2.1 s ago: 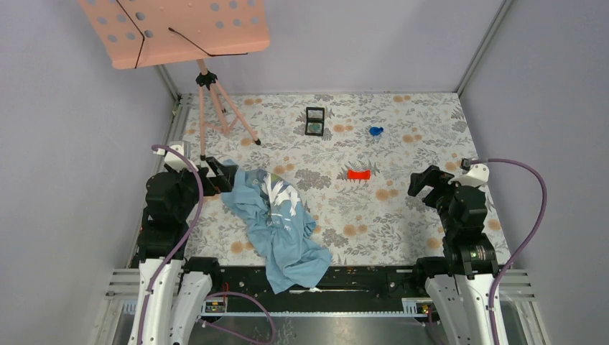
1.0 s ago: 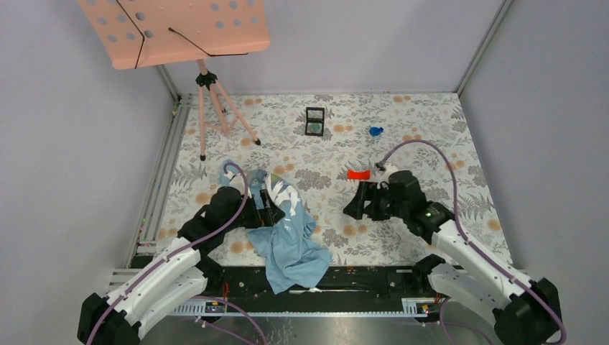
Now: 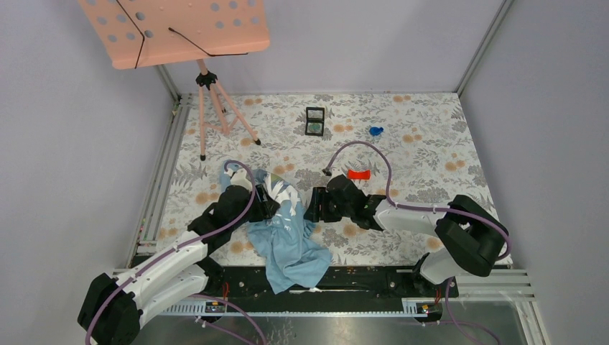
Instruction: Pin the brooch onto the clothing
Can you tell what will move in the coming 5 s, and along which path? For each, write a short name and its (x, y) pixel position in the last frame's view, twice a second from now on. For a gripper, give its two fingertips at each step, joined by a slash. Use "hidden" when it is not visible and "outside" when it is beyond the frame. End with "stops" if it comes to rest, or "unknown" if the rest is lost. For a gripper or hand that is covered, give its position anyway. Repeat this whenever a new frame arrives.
light blue printed T-shirt: (279, 227) (280, 226) (285, 221) (295, 223) (305, 225) (306, 225) (305, 226) (306, 228) (310, 231) stops
robot's left gripper: (267, 206)/(278, 204) (271, 205)/(275, 205) (250, 186)/(251, 186) (276, 214)/(278, 215) (276, 197)/(295, 206) (285, 189)/(309, 191) (307, 213)/(308, 214) (299, 250)/(300, 251) (275, 187)/(299, 191) (259, 180)/(284, 183) (262, 183)/(280, 185)
robot's right gripper: (305, 216)/(317, 215) (308, 221)/(315, 221) (347, 181)/(347, 181) (397, 189)/(397, 189) (398, 198)/(425, 205) (358, 218)/(381, 220) (363, 221)/(363, 221) (365, 252)/(365, 252) (356, 229)/(378, 229) (352, 205)/(376, 205) (347, 207)/(364, 207)

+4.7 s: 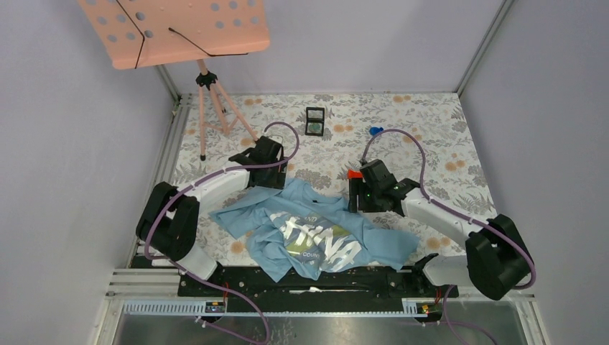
light blue printed T-shirt: (310, 231) (310, 231) (310, 231) (310, 196) (314, 156) (323, 160) (329, 191) (329, 206) stops
robot's left gripper: (262, 181)/(280, 184) (265, 185)/(278, 187) (270, 186)/(271, 186) (254, 143)/(255, 144) (216, 91)/(217, 91) (185, 99)/(186, 100) (238, 96)/(239, 96) (259, 134)/(276, 134) (259, 170)/(280, 166) (278, 205)/(288, 204) (286, 211)/(291, 210)
robot's right gripper: (349, 208)/(367, 208) (348, 210)/(362, 209) (345, 208)/(346, 208) (360, 162)/(360, 162) (411, 101)/(411, 101) (463, 107)/(463, 107) (421, 97)/(421, 97) (355, 118)/(376, 111) (357, 167)/(384, 163) (354, 205)/(376, 207) (353, 204)/(375, 206)

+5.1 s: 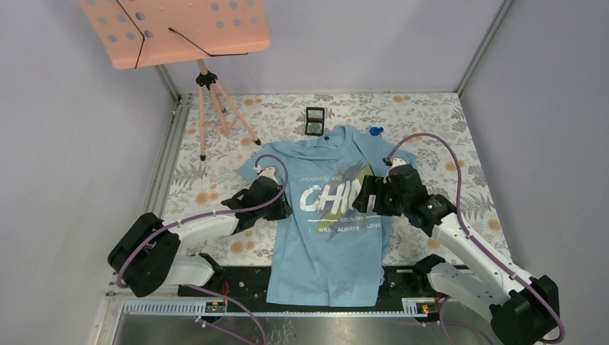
robot's left gripper: (286, 211)/(292, 210) (288, 212)/(292, 212) (281, 208)/(282, 208) (261, 211)/(262, 211) (249, 215)/(250, 214) (247, 214)/(247, 213) (246, 213)/(246, 213) (247, 212)/(247, 212) (240, 218)/(260, 212) (272, 184)/(289, 183) (291, 161)/(298, 161)
robot's right gripper: (353, 204)/(375, 206) (353, 205)/(375, 207) (355, 205)/(378, 207) (370, 204)/(396, 210) (370, 223)/(390, 228) (374, 228)/(383, 230) (383, 233)/(383, 233) (395, 233)/(395, 233) (390, 223)/(411, 229) (365, 207)/(383, 211) (362, 215)/(376, 218)

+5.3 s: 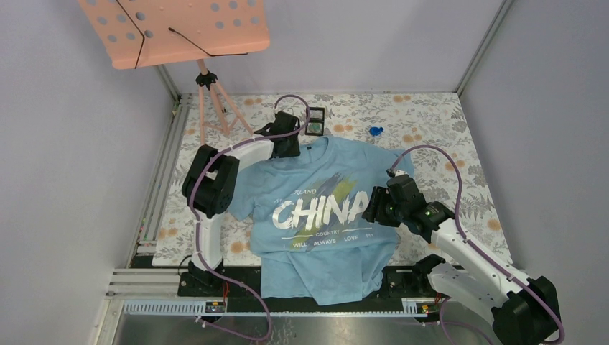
robot's left gripper: (290, 153)/(296, 152) (285, 143)/(290, 142) (293, 128)/(308, 123) (307, 126)/(318, 119) (307, 130)/(318, 124) (297, 124)/(307, 118) (301, 124)/(309, 119) (302, 128)/(307, 124) stops
robot's right gripper: (363, 215)/(375, 218) (362, 214)/(375, 217) (363, 214)/(378, 217) (364, 215)/(379, 219) (351, 184)/(366, 188) (324, 136)/(333, 140) (315, 126)/(321, 131) stops

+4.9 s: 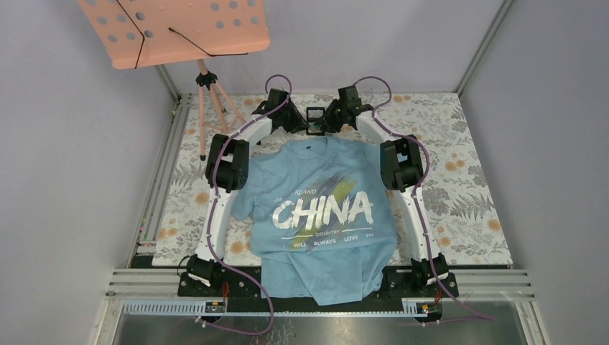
small round brooch: (316, 127) (320, 125) (325, 126) (334, 136) (342, 192) (334, 200) (327, 206) (322, 212) (323, 214) hidden hidden
robot's left gripper: (305, 127)/(308, 125) (305, 127)/(308, 125) (297, 124)/(304, 120) (286, 138)/(297, 133) (312, 193)/(319, 198) (313, 203)/(318, 209) (315, 209)/(317, 212) (319, 211)/(319, 211) (311, 212)/(311, 213) (309, 215)/(310, 216) (314, 216)/(315, 216)
robot's right gripper: (316, 124)/(320, 128) (317, 127)/(318, 127) (321, 123)/(322, 123) (346, 139)/(347, 139) (347, 192)/(348, 191) (328, 209)/(328, 208) (327, 208)/(327, 208) (326, 209)/(326, 209) (328, 211)/(334, 206) (330, 199)/(340, 203) (313, 210)/(320, 212)

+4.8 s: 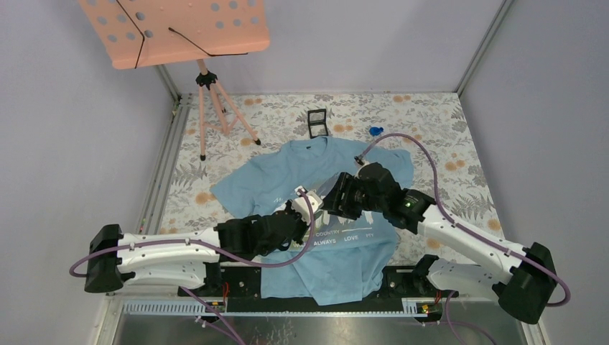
small round brooch: hidden hidden hidden (330, 202) (327, 201) (322, 205) (318, 212) stops
robot's left gripper: (314, 216)/(314, 217) (313, 216)/(313, 217) (312, 218)/(313, 219) (304, 216)/(323, 234) (306, 206)/(318, 214) (315, 210)/(317, 214) (316, 214)/(317, 215) stops
robot's right gripper: (318, 205)/(328, 210) (312, 211)/(317, 213) (313, 212)/(313, 212) (330, 204)/(330, 204) (336, 196)/(336, 196) (327, 207)/(327, 207) (323, 212)/(323, 212) stops

